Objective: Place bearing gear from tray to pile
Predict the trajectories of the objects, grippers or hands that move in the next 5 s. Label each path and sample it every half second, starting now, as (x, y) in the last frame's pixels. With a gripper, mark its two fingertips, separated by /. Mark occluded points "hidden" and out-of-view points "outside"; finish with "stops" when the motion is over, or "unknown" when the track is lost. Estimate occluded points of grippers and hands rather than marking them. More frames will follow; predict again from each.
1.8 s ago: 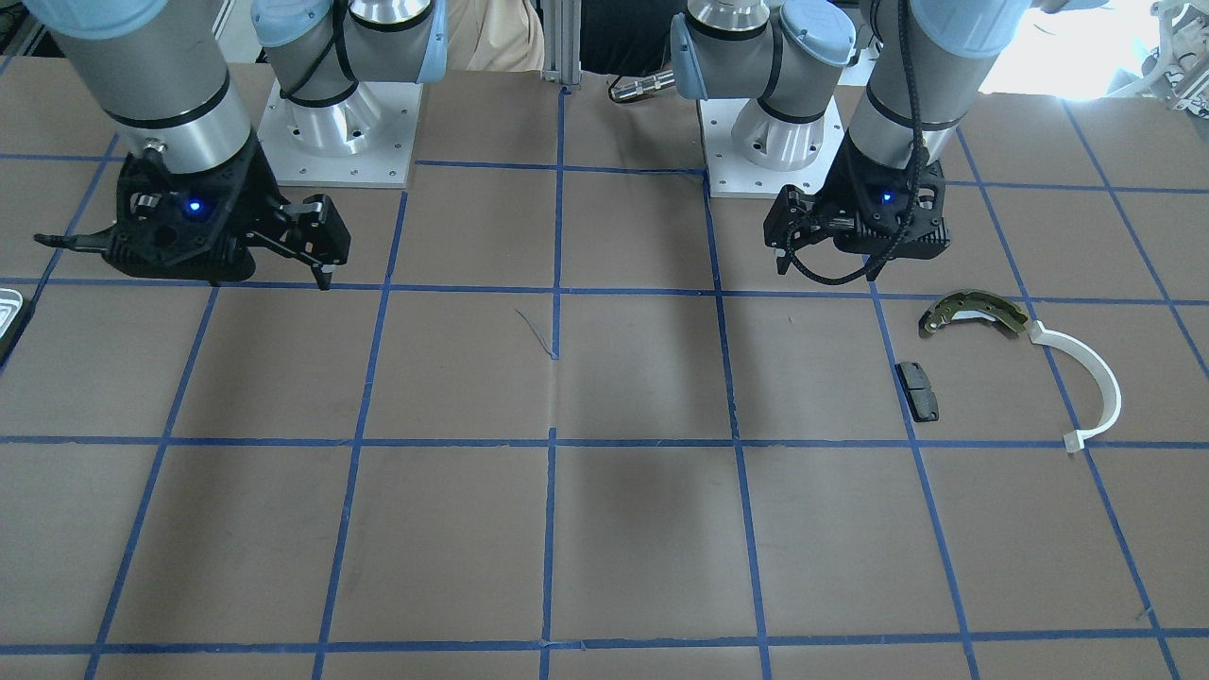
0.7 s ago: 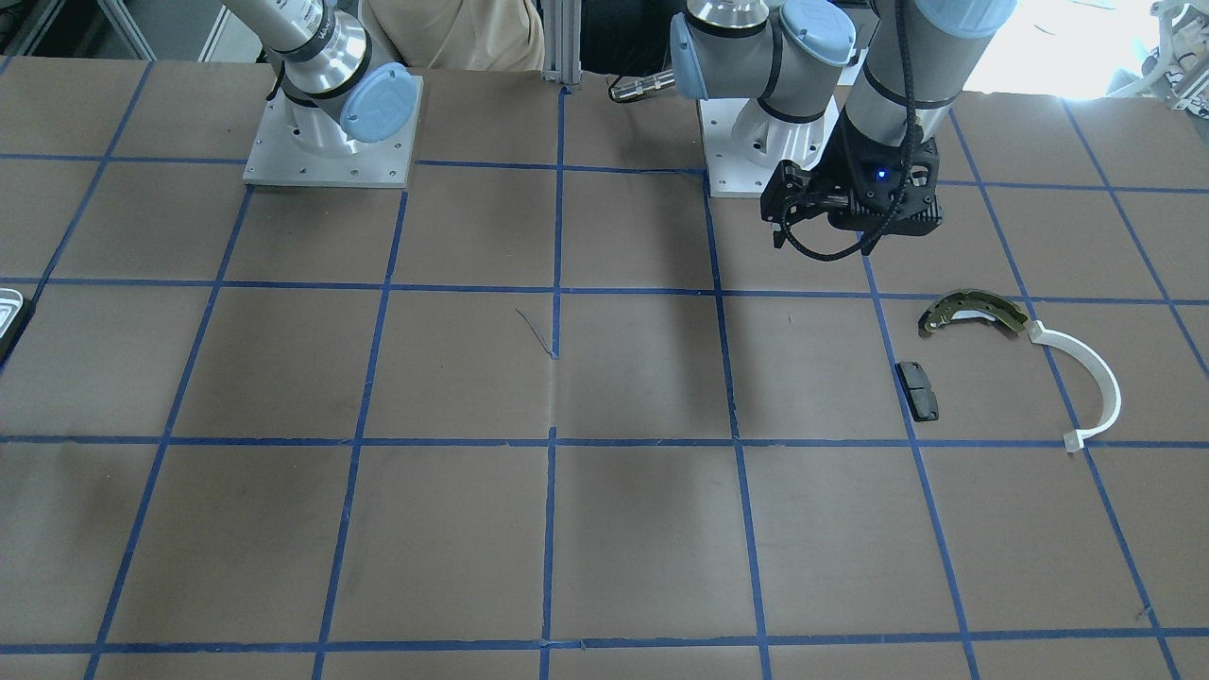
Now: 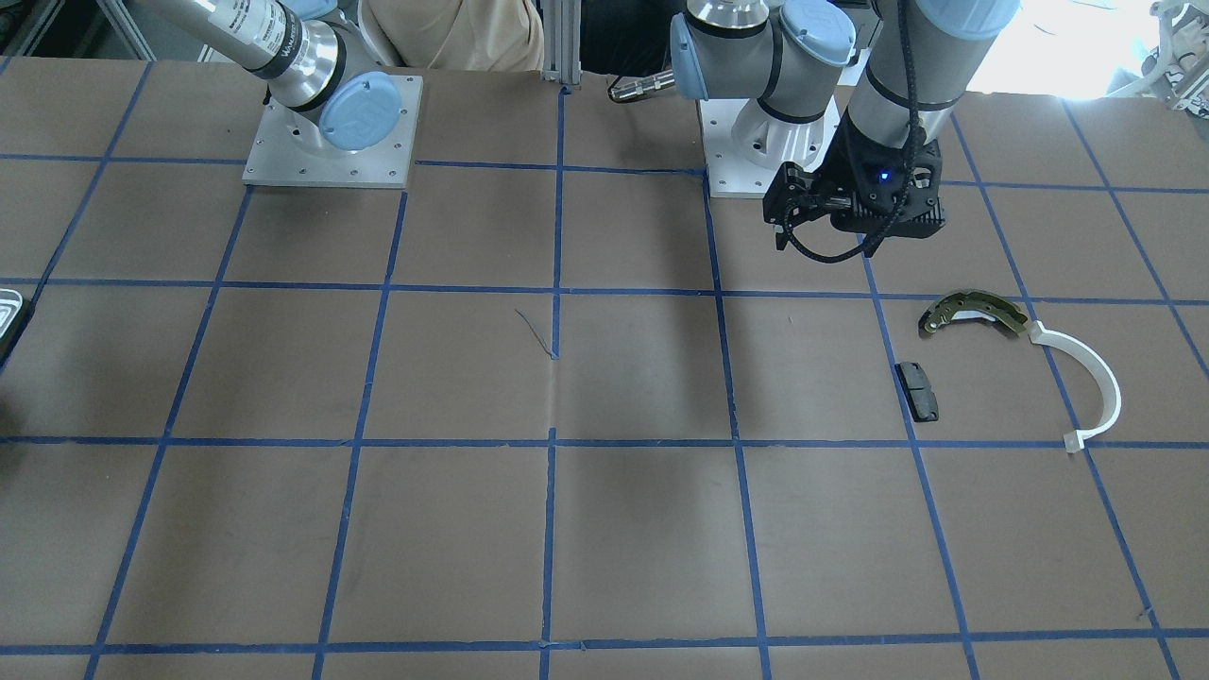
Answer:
robot's left gripper: (862, 254)/(782, 247) (862, 259)/(783, 252) (864, 260)/(784, 253) (865, 264)/(785, 257) (867, 267)/(787, 261) (871, 270)/(791, 265) (867, 273)/(788, 268) (868, 276)/(788, 271) (867, 279)/(787, 274) (862, 273)/(785, 269) (860, 270)/(783, 265)
robot's right gripper: outside outside outside outside outside outside outside (187, 446)/(164, 451) (442, 407)/(422, 410) (570, 360)/(553, 361) (591, 374)/(560, 376)

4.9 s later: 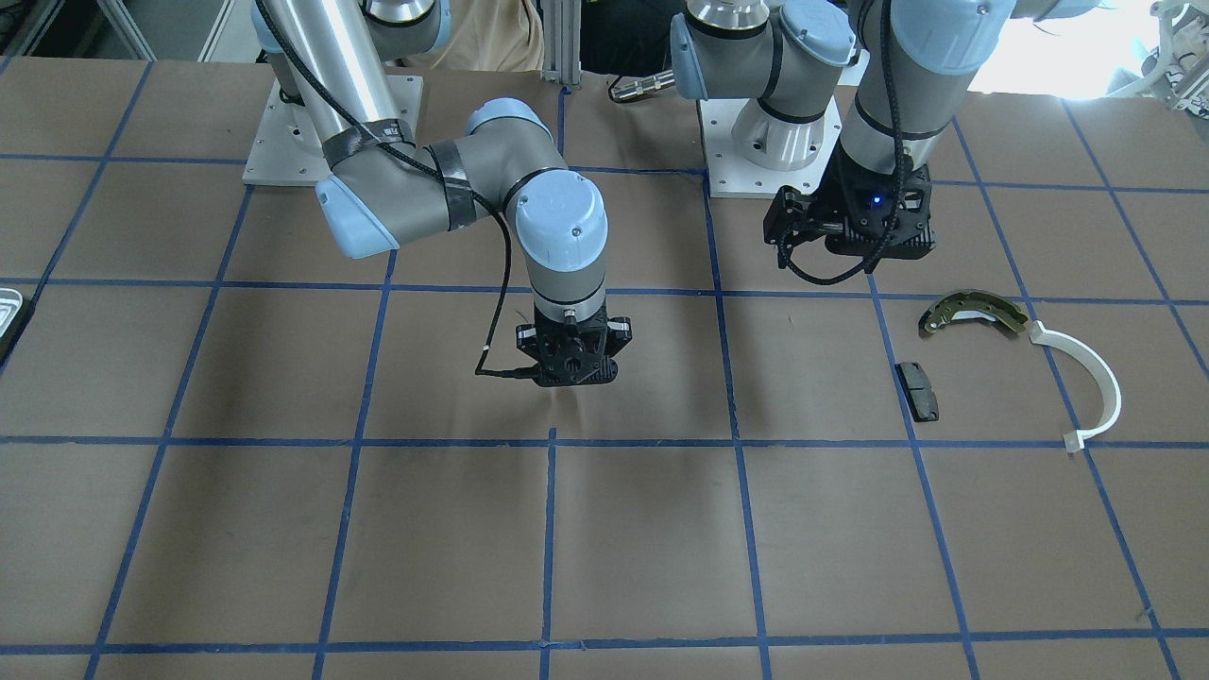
robot's left gripper: (860, 270)/(783, 265) (850, 276)/(774, 272) (783, 295)/(710, 292) (714, 330)/(645, 322) (661, 365)/(597, 353) (643, 385)/(583, 373) (631, 393)/(575, 381) (609, 392)/(585, 386) (628, 391)/(611, 387) (764, 391)/(745, 386) (902, 376)/(884, 373)
robot's right gripper: (588, 370)/(564, 371) (566, 392)/(496, 405) (411, 400)/(334, 427) (195, 392)/(119, 439) (38, 352)/outside outside outside outside outside outside outside

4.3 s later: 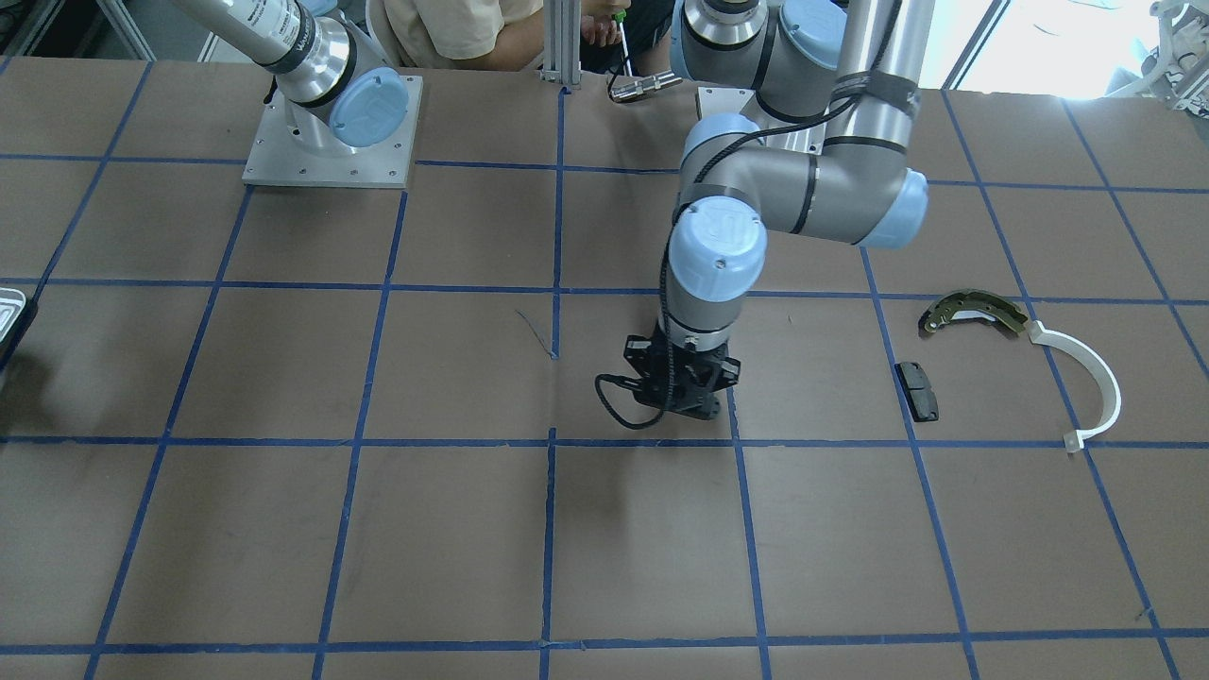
robot's left gripper: (686, 393)/(669, 389) (838, 384)/(819, 380) (948, 370)/(931, 367) (994, 368)/(978, 365) (988, 379)/(973, 377) (997, 379)/(960, 373) (1014, 380)/(953, 367) (999, 367)/(932, 354) (948, 357)/(878, 349) (817, 359)/(749, 359) (722, 368)/(654, 367)
robot's right gripper: outside outside outside outside (140, 404)/(124, 417) (374, 395)/(358, 405) (552, 349)/(536, 354) (608, 347)/(591, 351) (580, 377)/(515, 387) (477, 353)/(393, 362) (434, 296)/(341, 306)

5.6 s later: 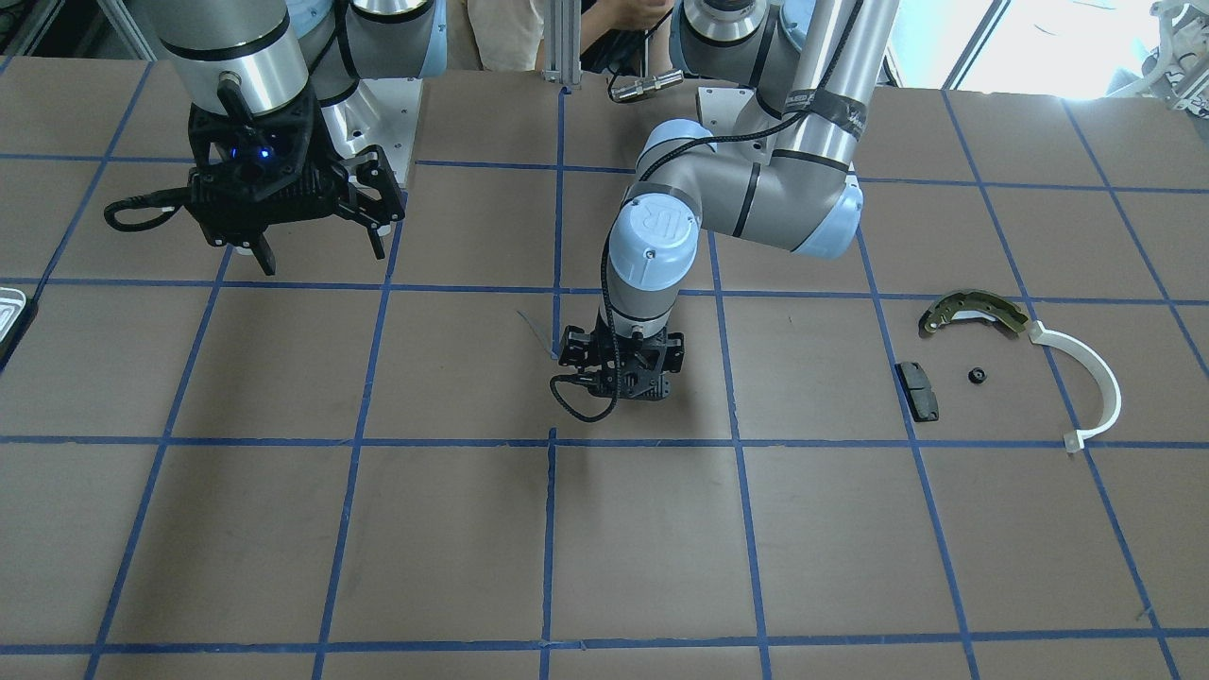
robot's left gripper: (648, 378)/(584, 374) (626, 380)/(566, 375) (610, 385)/(582, 382) (638, 401)/(616, 399) (807, 424)/(785, 422) (942, 404)/(921, 401) (1008, 375)/(988, 371) (1013, 368)/(994, 364) (1006, 369)/(988, 364) (1007, 369)/(985, 364) (1031, 369)/(983, 359)
robot's right gripper: (379, 258)/(281, 272) (359, 248)/(260, 258) (339, 235)/(240, 236) (341, 237)/(243, 238) stops

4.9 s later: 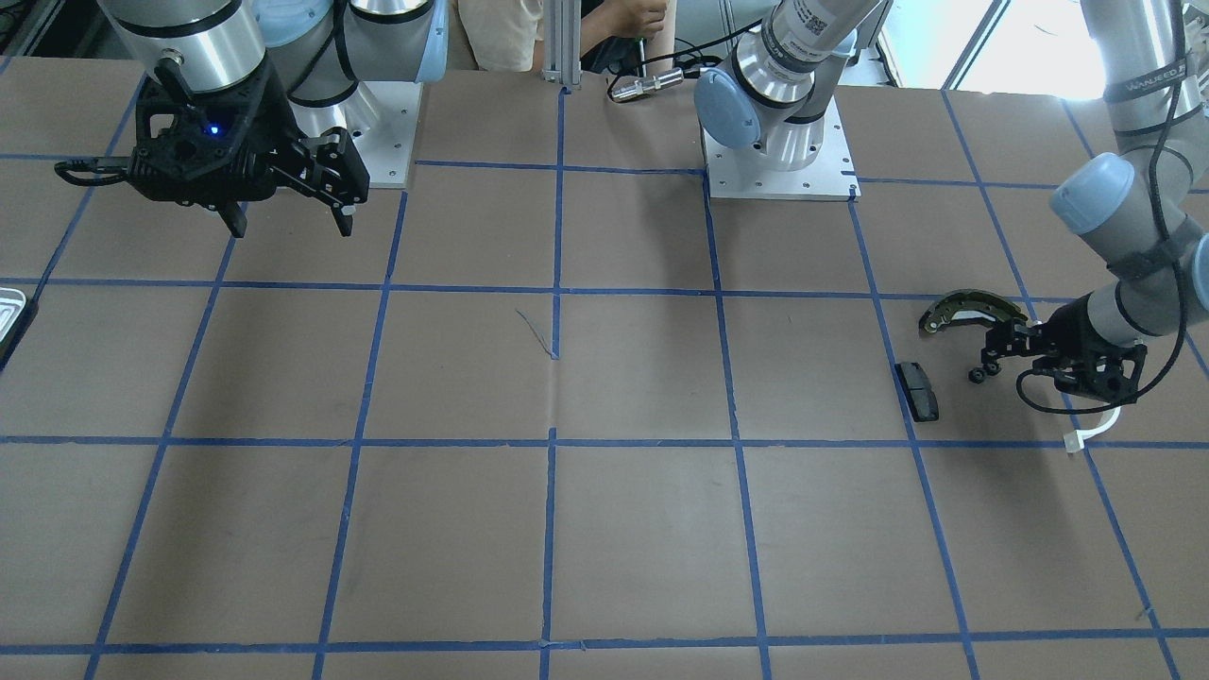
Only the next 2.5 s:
robot's left gripper: (1029, 369)/(982, 359) (1026, 367)/(968, 359) (971, 337)/(897, 326) (847, 291)/(767, 277) (811, 239)/(728, 223) (818, 228)/(735, 212)

